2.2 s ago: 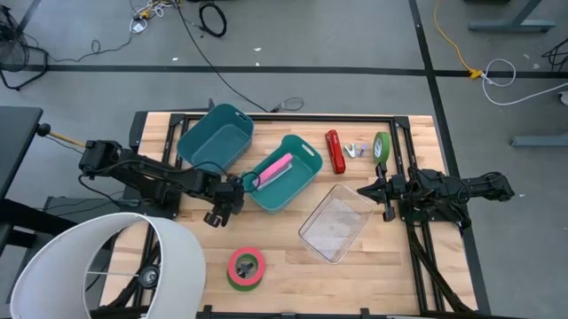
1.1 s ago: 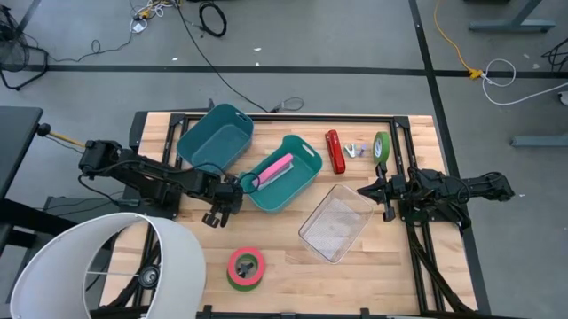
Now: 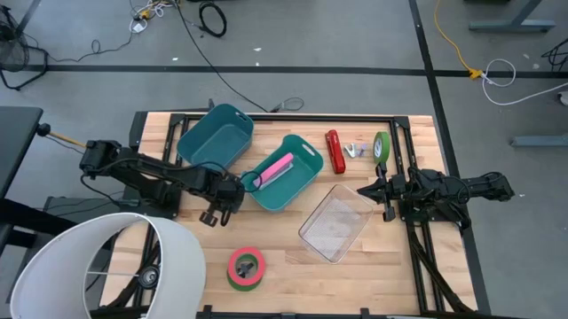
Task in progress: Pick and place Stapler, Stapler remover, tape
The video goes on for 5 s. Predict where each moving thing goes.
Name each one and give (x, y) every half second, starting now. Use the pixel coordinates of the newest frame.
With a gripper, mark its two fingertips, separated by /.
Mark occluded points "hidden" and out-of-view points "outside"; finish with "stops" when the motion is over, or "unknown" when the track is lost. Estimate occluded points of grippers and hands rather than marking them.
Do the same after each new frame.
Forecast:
small light-coloured staple remover: hidden hidden hidden hidden hidden hidden (211, 177) (209, 165) (206, 152) hidden hidden
robot's left gripper: (229, 205)/(229, 205) (225, 208)/(225, 208) (224, 203)/(224, 203) (227, 184)/(227, 184) (230, 180)/(230, 180) (234, 179)/(234, 179) (234, 179)/(234, 179) (233, 163)/(233, 163) (225, 150)/(225, 150) (218, 146)/(219, 147) (216, 143)/(219, 148)

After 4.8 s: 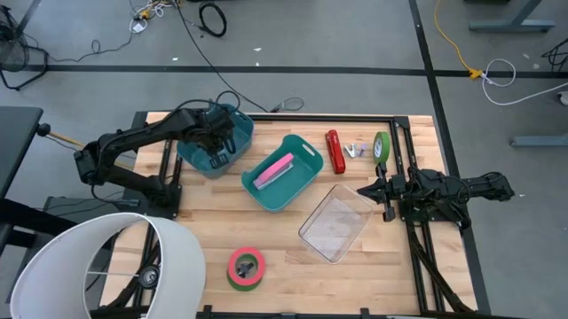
robot's left gripper: (218, 145)/(219, 147) (219, 146)/(223, 156) (231, 166)/(233, 175) (238, 194)/(237, 204) (240, 211)/(238, 221) (237, 213)/(236, 224) (234, 223)/(234, 236) (241, 232)/(242, 250) (244, 240)/(245, 258) (245, 242)/(247, 260) (244, 247)/(245, 258)

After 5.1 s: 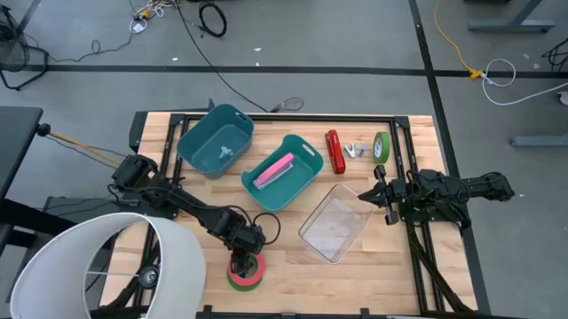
pink tape roll: (246, 266) (250, 264) (264, 245) (287, 209) (313, 171) (320, 163) (325, 162) (328, 162) stops
robot's left gripper: (244, 248)/(245, 257) (246, 250)/(246, 256) (263, 226)/(263, 231) (284, 190)/(286, 195) (306, 157)/(308, 161) (313, 147)/(315, 152) (319, 147)/(321, 151) (323, 147)/(325, 151) stops
robot's right gripper: (358, 198)/(358, 197) (358, 198)/(358, 197) (358, 198)/(358, 197) (358, 198)/(358, 197) (358, 197)/(358, 196) (363, 177)/(363, 176) (373, 162)/(372, 156) (372, 161)/(371, 148) (362, 169)/(358, 153) (340, 181)/(335, 164) (332, 186)/(326, 171)

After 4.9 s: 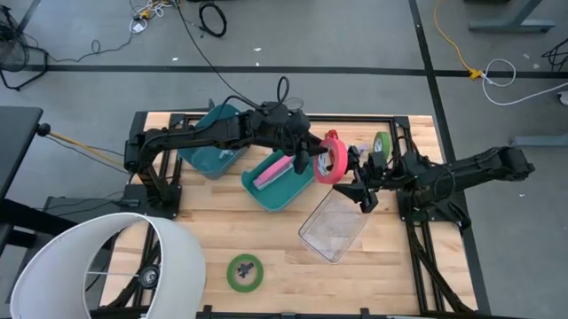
pink tape roll: (330, 161) (330, 161) (331, 162) (331, 167) (331, 186) (331, 204) (332, 216) (332, 227) (331, 235) (327, 234) (330, 230)
robot's left gripper: (325, 145)/(327, 150) (325, 145)/(327, 150) (325, 144)/(327, 151) (322, 139)/(326, 152) (313, 135)/(317, 149) (310, 137)/(314, 151) (310, 136)/(314, 150) (310, 136)/(314, 150) (310, 136)/(314, 150) (309, 135)/(313, 149) (293, 142)/(298, 155)
robot's right gripper: (332, 186)/(326, 169) (330, 182)/(328, 174) (330, 183)/(328, 177) (330, 183)/(328, 178) (324, 194)/(323, 189) (333, 224)/(330, 218) (345, 237)/(342, 232) (346, 238)/(341, 227) (347, 239)/(340, 226) (343, 234)/(337, 220) (340, 224)/(335, 209)

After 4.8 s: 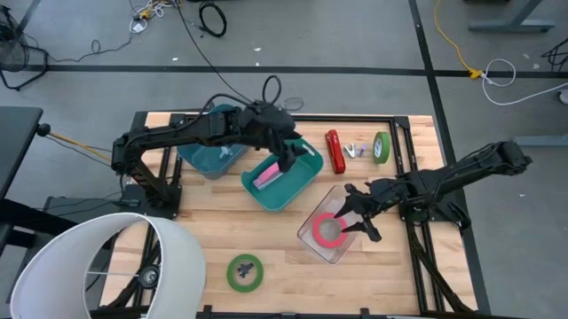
robot's left gripper: (301, 137)/(307, 151) (286, 149)/(293, 162) (283, 184)/(282, 199) (266, 225)/(259, 239) (253, 227)/(256, 241) (248, 247)/(252, 262) (240, 258)/(248, 274) (240, 261)/(250, 277) stops
robot's right gripper: (341, 231)/(335, 218) (341, 208)/(339, 193) stops

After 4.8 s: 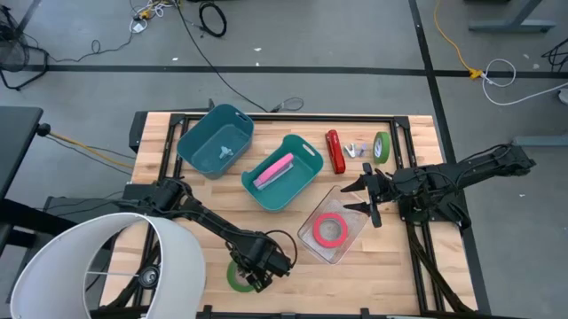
robot's left gripper: (240, 265)/(248, 277) (241, 265)/(249, 277) (242, 266)/(248, 276) (239, 269)/(245, 278) (241, 266)/(247, 276) (254, 248)/(260, 258) (260, 219)/(267, 229) (264, 189)/(271, 198) (257, 145)/(265, 152) (250, 129)/(258, 136) (241, 120)/(249, 127)

